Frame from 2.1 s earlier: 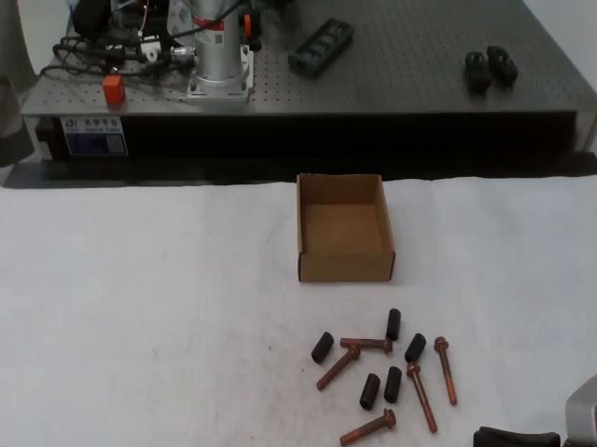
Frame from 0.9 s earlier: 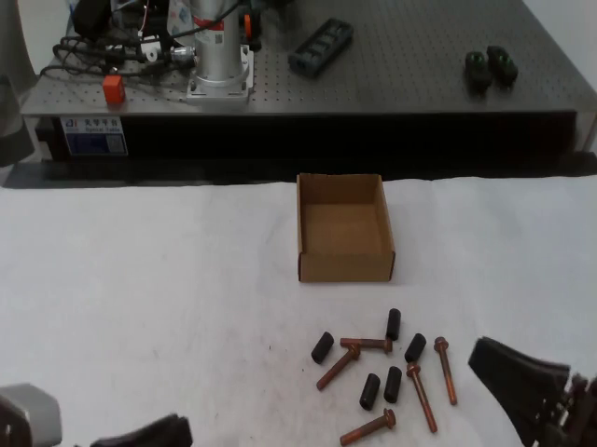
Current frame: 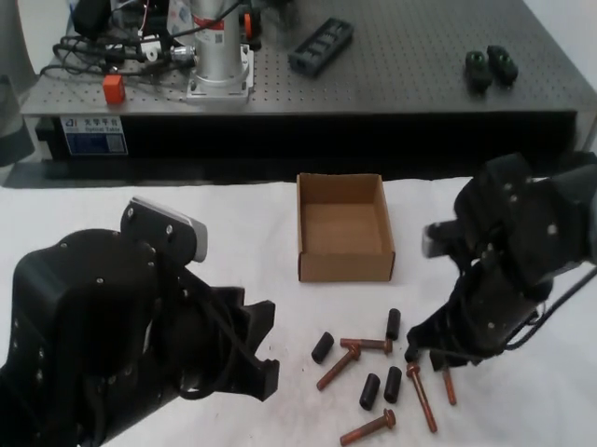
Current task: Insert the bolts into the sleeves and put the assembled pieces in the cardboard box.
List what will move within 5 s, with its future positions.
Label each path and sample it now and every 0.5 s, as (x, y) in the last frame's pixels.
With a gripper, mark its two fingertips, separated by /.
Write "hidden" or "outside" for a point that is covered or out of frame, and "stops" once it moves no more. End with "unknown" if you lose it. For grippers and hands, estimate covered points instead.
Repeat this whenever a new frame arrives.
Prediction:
copper-colored bolt: (446, 369) (446, 369) (451, 368) (460, 365) (469, 361) (478, 357) (404, 255) (369, 183) (370, 193) (362, 201) (364, 210)
black sleeve: (323, 347) (323, 347) (323, 347) (323, 346) (324, 344) (325, 341) hidden (358, 274) (360, 258) (357, 241) (362, 230)
left gripper: (268, 305)/(273, 314) (267, 315)/(273, 322) (285, 357)/(300, 368) (300, 351)/(319, 364) (308, 347)/(325, 358) (316, 343)/(331, 352) (333, 280)/(346, 289) (362, 287)/(369, 297) (365, 271)/(373, 281) (361, 251)/(370, 262) (361, 236)/(373, 243)
right gripper: (433, 365)/(455, 358) (435, 381)/(459, 372) (442, 366)/(457, 361) (450, 359)/(464, 353) (458, 353)/(472, 346) (466, 348)/(480, 339) (397, 240)/(407, 230) (362, 168)/(373, 156) (362, 177)/(374, 165) (351, 192)/(363, 177) (405, 269)/(418, 255)

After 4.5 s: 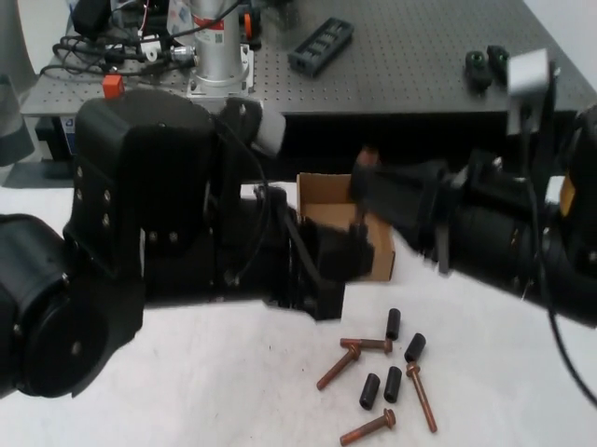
copper-colored bolt: (362, 201) (364, 210) (366, 218) (369, 226) (372, 234) (374, 239) hidden hidden hidden (374, 239) (374, 239)
copper-colored bolt: (422, 396) (422, 396) (422, 396) (424, 396) (428, 396) (452, 393) (504, 387) (556, 380) (553, 378) (487, 236) (440, 173)
black sleeve: (357, 241) (362, 230) (367, 219) (370, 220) (373, 229) (374, 235) hidden hidden hidden (374, 235) (374, 235)
black sleeve: (369, 391) (369, 391) (369, 391) (369, 391) (369, 391) (369, 391) hidden hidden hidden (396, 341) (420, 276)
left gripper: (361, 251)/(370, 262) (361, 236)/(373, 243) (361, 221)/(375, 225) (354, 220)/(371, 225) (341, 229)/(362, 236) (338, 260)/(360, 268) (349, 324)/(369, 334) (360, 389)/(379, 399) (361, 391)/(378, 400) (386, 362)/(398, 374) (424, 295)/(434, 307)
right gripper: (351, 192)/(363, 177) (405, 269)/(418, 255) (459, 346)/(472, 332) (465, 382)/(479, 370) (438, 391)/(452, 382) (443, 392)/(457, 385) (493, 381)/(508, 374) (543, 371)/(559, 363) (540, 367)/(556, 359) (478, 227)/(490, 216) (426, 162)/(440, 149)

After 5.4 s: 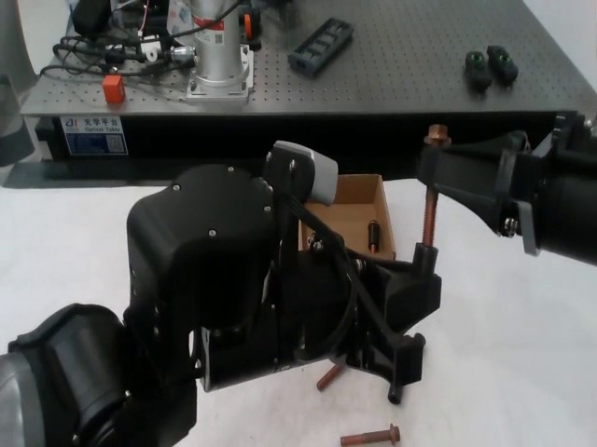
copper-colored bolt: (433, 184) (430, 192) (405, 203) (381, 214) (361, 225) (360, 230) (360, 231) (360, 231) hidden hidden hidden
copper-colored bolt: (340, 366) (340, 366) (340, 366) (340, 366) (340, 366) (340, 366) (340, 366) (340, 366) (340, 366) (338, 366) (347, 326)
black sleeve: (424, 264) (422, 251) (400, 238) (379, 226) (362, 217) (361, 224) (360, 224) (360, 224) hidden hidden hidden
left gripper: (428, 284)/(437, 295) (426, 269)/(437, 280) (400, 252)/(412, 259) (374, 234)/(388, 238) (350, 221)/(369, 223) (335, 209)/(362, 211) (302, 190)/(326, 195) (292, 262)/(314, 270) (316, 321)/(339, 333) (333, 361)/(346, 372) (341, 319)/(354, 329)
right gripper: (420, 172)/(433, 160) (418, 179)/(431, 166) (440, 241)/(455, 229) (462, 304)/(480, 292) (467, 346)/(487, 337) (405, 315)/(430, 313) (381, 319)/(404, 319) (411, 328)/(425, 327) (466, 315)/(479, 310) (508, 300)/(521, 291) (499, 319)/(510, 310)

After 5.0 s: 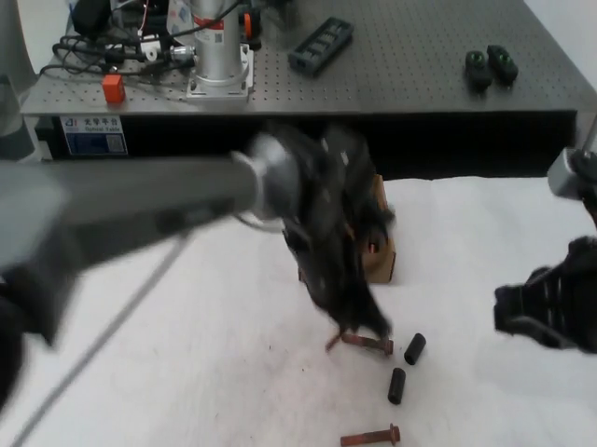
copper-colored bolt: (347, 326) (365, 193) (363, 197) (371, 203) (387, 177) (373, 196) (354, 231) hidden (321, 239) (321, 239) hidden
copper-colored bolt: (371, 437) (371, 437) (371, 437) (371, 437) (371, 437) (371, 437) (371, 437) (371, 437) (371, 438) (354, 412) (287, 342)
black sleeve: hidden (385, 339) (369, 286) (370, 237) (387, 179) (373, 191) (353, 221) hidden (320, 237) (320, 237) hidden
left gripper: (341, 319)/(354, 329) (368, 169)/(374, 182) (366, 171)/(373, 183) (371, 175)/(378, 187) (374, 195)/(384, 210) (351, 276)/(362, 290) (343, 369)/(357, 391) (372, 415)/(379, 440) (377, 429)/(381, 445) (358, 403)/(364, 417) (286, 329)/(299, 340)
right gripper: (499, 319)/(510, 310) (378, 361)/(387, 350) (360, 308)/(370, 297) (361, 260)/(371, 249) (379, 198)/(390, 188) (365, 195)/(379, 191) (343, 224)/(367, 224) (385, 124)/(410, 119) (439, 178)/(460, 169) (462, 229)/(483, 220) (426, 326)/(452, 323)

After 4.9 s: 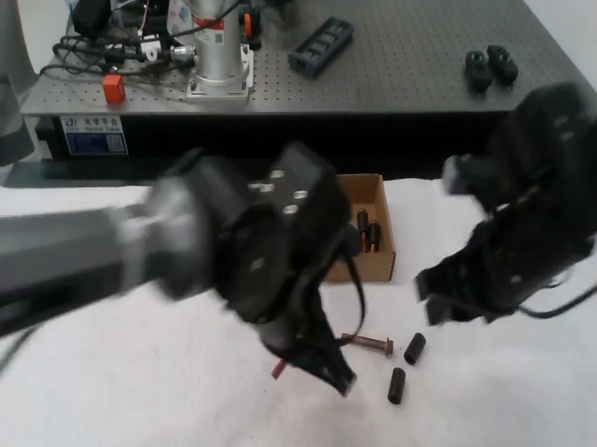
copper-colored bolt: (293, 348) (264, 317) (269, 334) (361, 262) (412, 214) (402, 206) (393, 190) (392, 179) (393, 170) (387, 174) (371, 201)
black sleeve: (415, 348) (415, 348) (415, 349) (412, 374) (406, 362) (396, 295) (397, 272) (396, 233) (395, 190) (387, 174) (371, 200)
left gripper: (292, 336)/(305, 346) (262, 303)/(277, 314) (266, 320)/(281, 331) (363, 237)/(375, 250) (417, 185)/(427, 198) (407, 178)/(416, 191) (396, 162)/(405, 175) (390, 184)/(400, 198) (386, 217)/(397, 231) (377, 243)/(388, 258) (360, 258)/(371, 274)
right gripper: (432, 318)/(457, 315) (403, 358)/(432, 358) (408, 356)/(424, 356) (406, 392)/(418, 384) (400, 387)/(410, 374) (385, 320)/(396, 308) (386, 297)/(397, 285) (386, 255)/(398, 243) (385, 207)/(398, 197) (385, 177)/(400, 167) (384, 171)/(405, 164)

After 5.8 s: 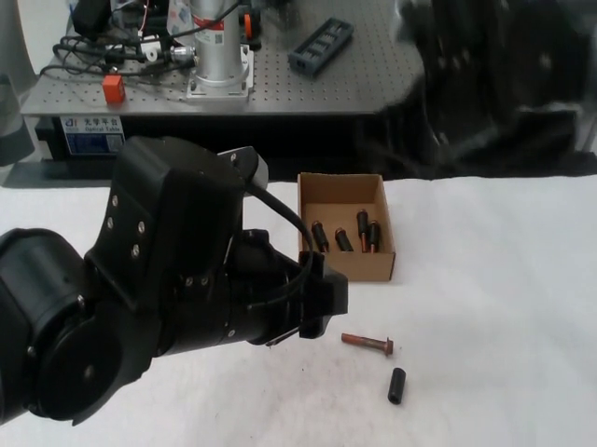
copper-colored bolt: (368, 343) (368, 343) (368, 343) (368, 343) (368, 343) (368, 343) (368, 347) (368, 336) (370, 273) (373, 209) (374, 171)
black sleeve: (396, 386) (397, 386) (398, 387) (403, 384) (419, 372) hidden hidden hidden hidden hidden (384, 295)
left gripper: (334, 283)/(345, 299) (334, 284)/(345, 300) (333, 285)/(344, 301) (331, 291)/(343, 307) (330, 309)/(342, 329) (356, 307)/(365, 333) (366, 327)/(371, 346) (373, 329)/(376, 343) (375, 259)/(379, 272) (376, 188)/(382, 202) (377, 146)/(383, 159)
right gripper: (383, 162)/(412, 158) (387, 246)/(412, 243) (391, 329)/(411, 328) (398, 393)/(414, 392) (435, 382)/(450, 379) (529, 390)/(542, 382) (540, 405)/(554, 396) (537, 410)/(551, 400) (474, 374)/(487, 363) (412, 337)/(423, 326) (374, 316)/(384, 304)

